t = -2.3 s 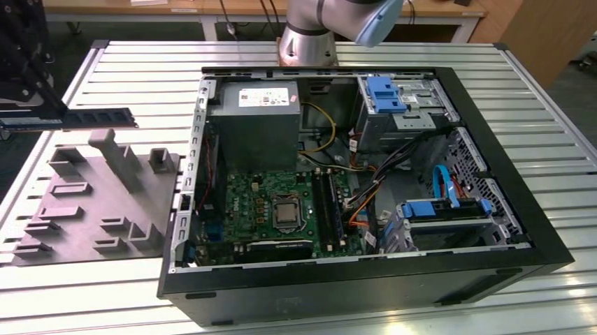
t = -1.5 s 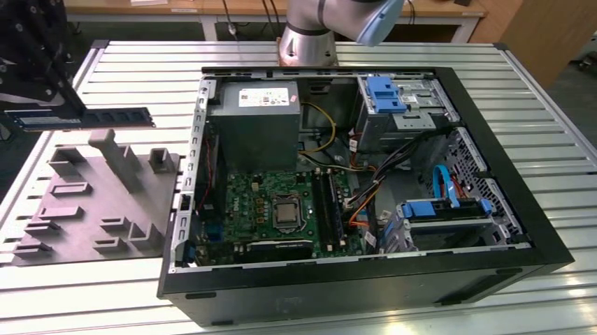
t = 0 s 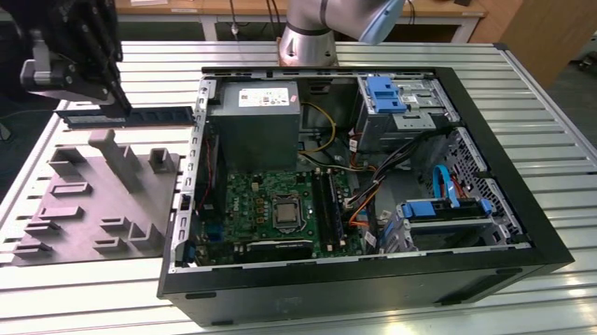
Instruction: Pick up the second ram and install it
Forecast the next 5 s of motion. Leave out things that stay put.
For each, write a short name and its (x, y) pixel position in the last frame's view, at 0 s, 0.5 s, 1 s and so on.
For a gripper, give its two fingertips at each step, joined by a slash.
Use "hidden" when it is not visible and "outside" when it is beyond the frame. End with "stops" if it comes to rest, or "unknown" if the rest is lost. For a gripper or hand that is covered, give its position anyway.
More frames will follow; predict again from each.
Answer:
blue RAM stick: (126, 118) (140, 118) (154, 117) (169, 116) (184, 116) (199, 116) (213, 116) (228, 115) (244, 115) (258, 114) (269, 115)
gripper: (126, 116)/(125, 117) (140, 115)/(140, 116) (155, 115)/(154, 116) (169, 115)/(169, 116) (183, 114)/(183, 115) (198, 114)/(197, 115) (213, 114)/(212, 115) (228, 114)/(228, 114) (244, 113)/(244, 114) (259, 113)/(259, 114) (267, 113)/(267, 114)

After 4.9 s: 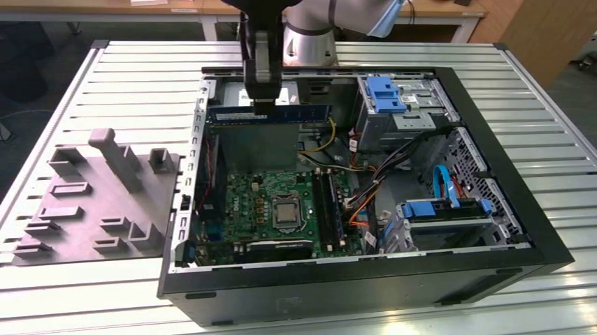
blue RAM stick: (269, 114) (271, 116) (275, 118) (283, 122) (291, 126) (294, 131) (298, 137) (300, 141) (301, 144) (302, 148) (299, 152)
gripper: (266, 113)/(266, 114) (267, 113)/(268, 114) (273, 116)/(273, 117) (283, 120)/(283, 121) (289, 125)/(289, 126) (294, 130)/(294, 131) (296, 135)/(296, 136) (297, 140)/(297, 141) (301, 144)/(301, 144) (300, 148)/(300, 149) (297, 151)/(297, 152)

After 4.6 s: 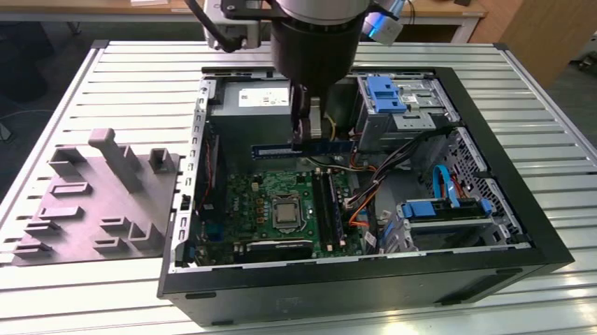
blue RAM stick: (302, 149) (298, 153) (298, 156) (297, 160) (297, 163) stops
gripper: (300, 149)/(300, 150) (297, 152)/(297, 153) (296, 155)/(296, 156) (295, 159)/(295, 160) (295, 163)/(295, 164) stops

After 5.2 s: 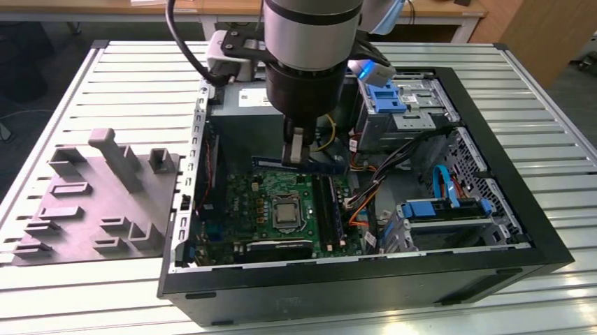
blue RAM stick: (298, 167) (299, 167) (300, 168) (301, 169) (302, 170) (303, 171) (303, 173) (304, 174) stops

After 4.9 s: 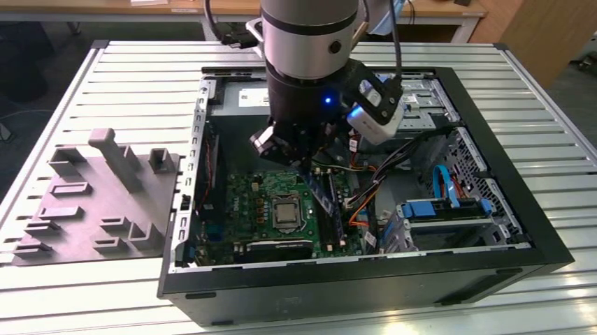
blue RAM stick: (306, 177) (306, 177) (306, 178) (305, 179) (304, 179) (304, 180) (304, 181) (307, 181) (309, 182) (314, 184) (321, 185)
gripper: (304, 170)/(303, 170) (304, 171)/(303, 171) (304, 172)/(304, 173) (305, 174)/(304, 174) (305, 175)/(304, 175) (305, 177)/(304, 177) (305, 177)/(304, 177) (308, 178)/(307, 178) (310, 179)/(309, 179) (314, 180)/(313, 180) (320, 181)/(319, 181)

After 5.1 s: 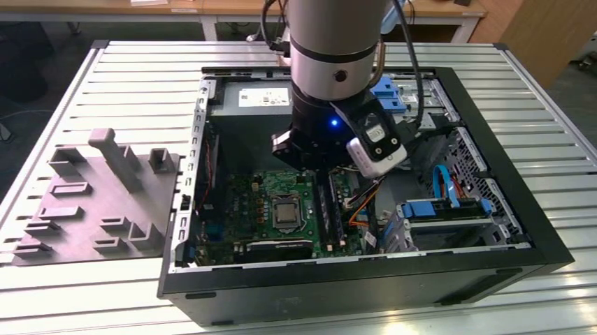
blue RAM stick: (323, 185) (327, 187) (329, 189) (329, 191) (328, 193) (329, 194) (329, 196) (329, 197) stops
gripper: (321, 181)/(320, 181) (327, 182)/(326, 182) (328, 184)/(327, 184) (328, 187)/(327, 187) (327, 189)/(326, 189) (328, 191)/(328, 191) stops

